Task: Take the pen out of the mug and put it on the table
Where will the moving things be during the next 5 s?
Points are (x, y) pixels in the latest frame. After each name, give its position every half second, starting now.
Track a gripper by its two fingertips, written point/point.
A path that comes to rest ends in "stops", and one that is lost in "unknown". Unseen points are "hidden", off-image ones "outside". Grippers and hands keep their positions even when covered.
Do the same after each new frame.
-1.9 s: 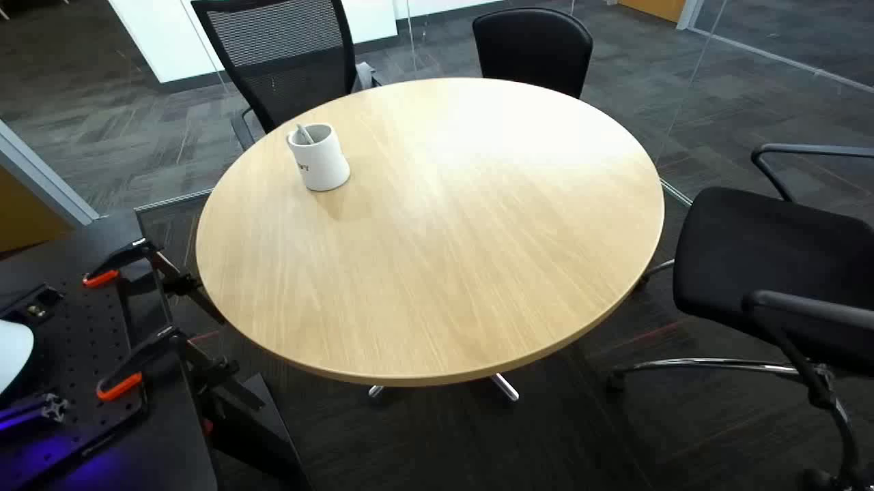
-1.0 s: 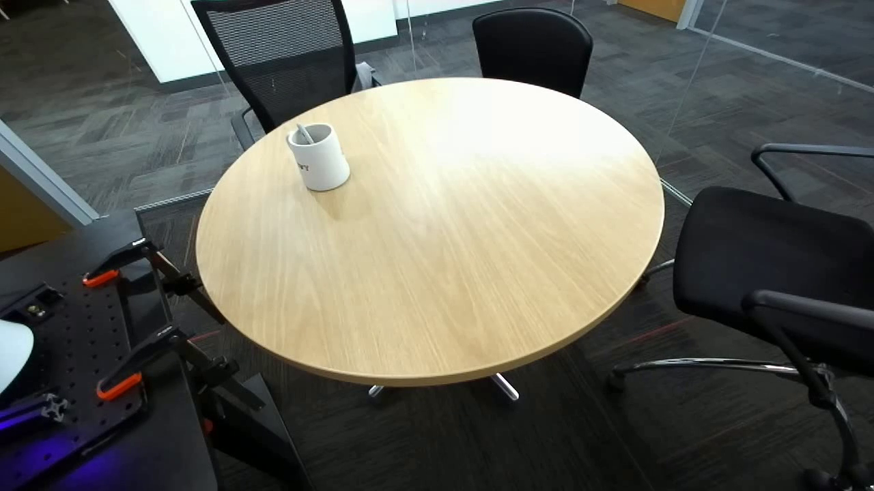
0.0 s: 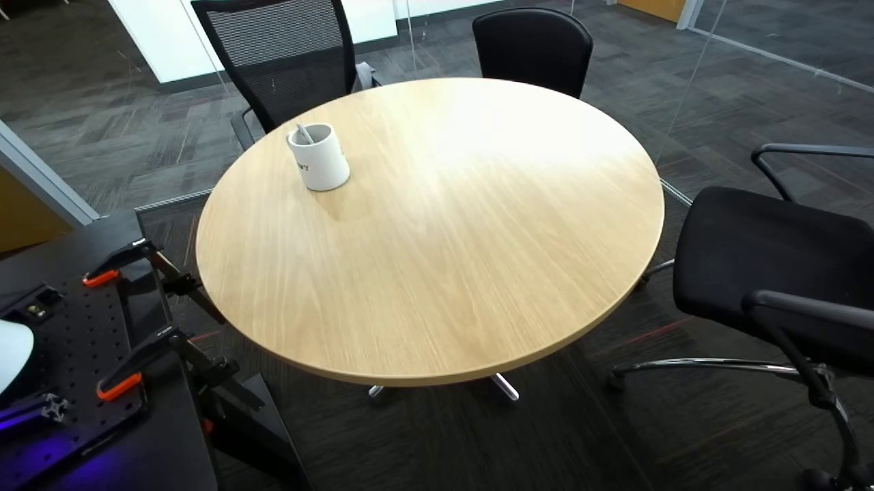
gripper: outside outside outside outside outside outside outside outside outside (284, 6)/(219, 3) (305, 32)/(248, 39)

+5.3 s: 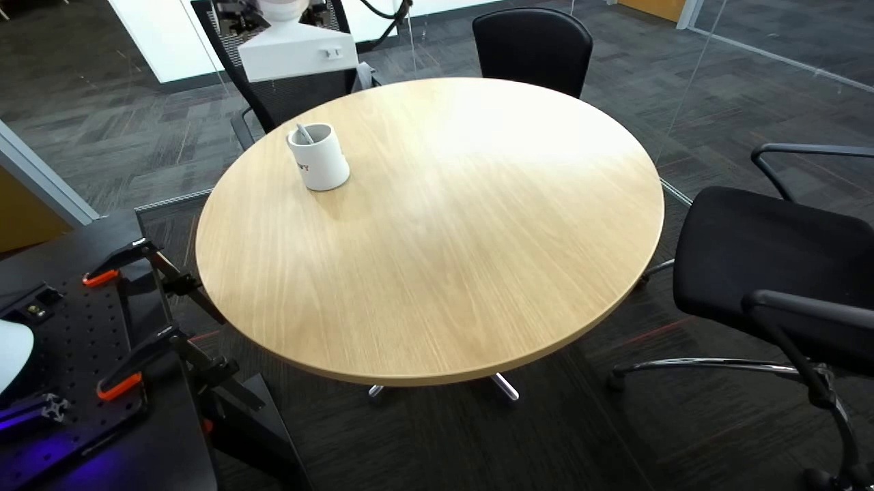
gripper: (305, 32)/(249, 39) (305, 43)/(250, 53) (314, 50)/(264, 69) (317, 68)/(272, 90) (322, 88)/(281, 109) (311, 101)/(291, 112) (308, 109)/(288, 119) (311, 117)/(296, 125) (316, 124)/(302, 131) (315, 129)/(302, 137) (315, 134)/(302, 141)

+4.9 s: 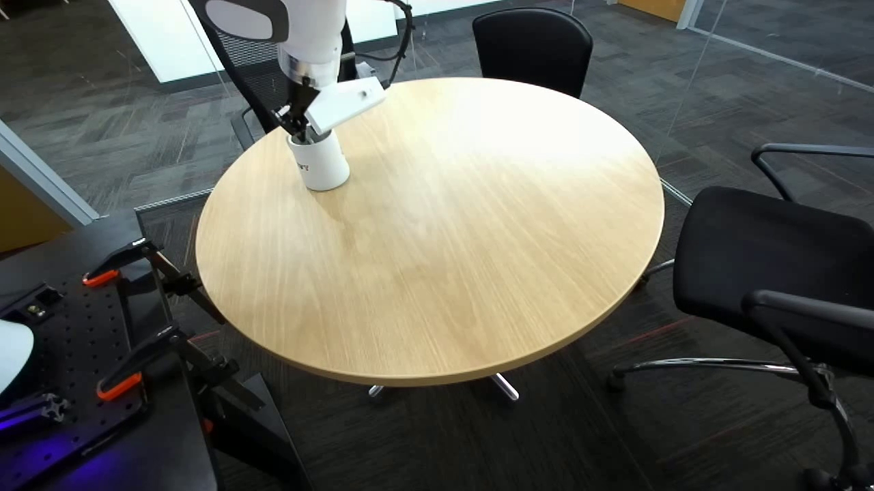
pen with green cap: (313, 147) (315, 148) (319, 147) (314, 127) (298, 88) (308, 55) (327, 58) (342, 77) (369, 91) (391, 110) (399, 139)
gripper: (316, 133)/(302, 140) (315, 134)/(301, 142) (311, 137)/(306, 139) (312, 116)/(307, 119) (284, 67)/(279, 70) (287, 16)/(280, 20) (335, 20)/(327, 22) (330, 37)/(322, 38) (376, 43)/(368, 44) (405, 87)/(398, 87) (421, 113)/(414, 112)

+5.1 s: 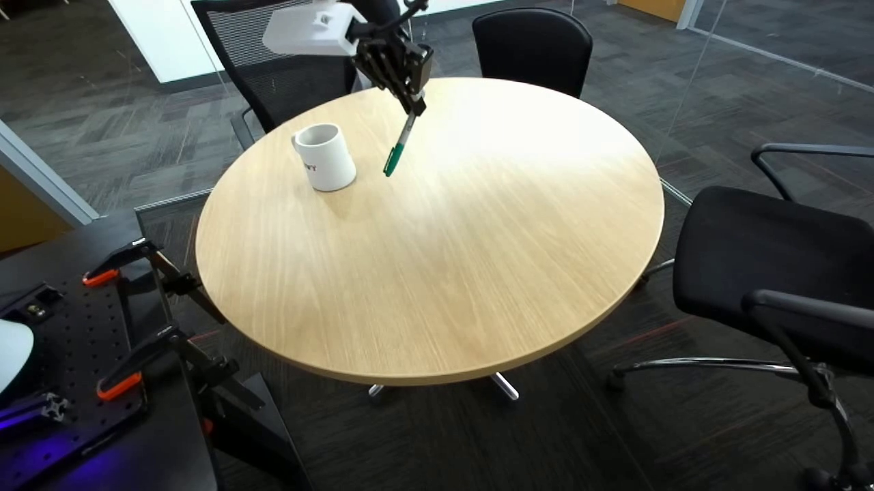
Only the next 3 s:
pen with green cap: (400, 143) (393, 128) (393, 151) (408, 180) (414, 199) (418, 203) (422, 206)
gripper: (420, 112)/(414, 111) (414, 99)/(408, 98) (416, 127)/(410, 125) (432, 160)/(427, 158) (436, 184)/(431, 182) (446, 186)/(432, 179) (465, 156)/(428, 144)

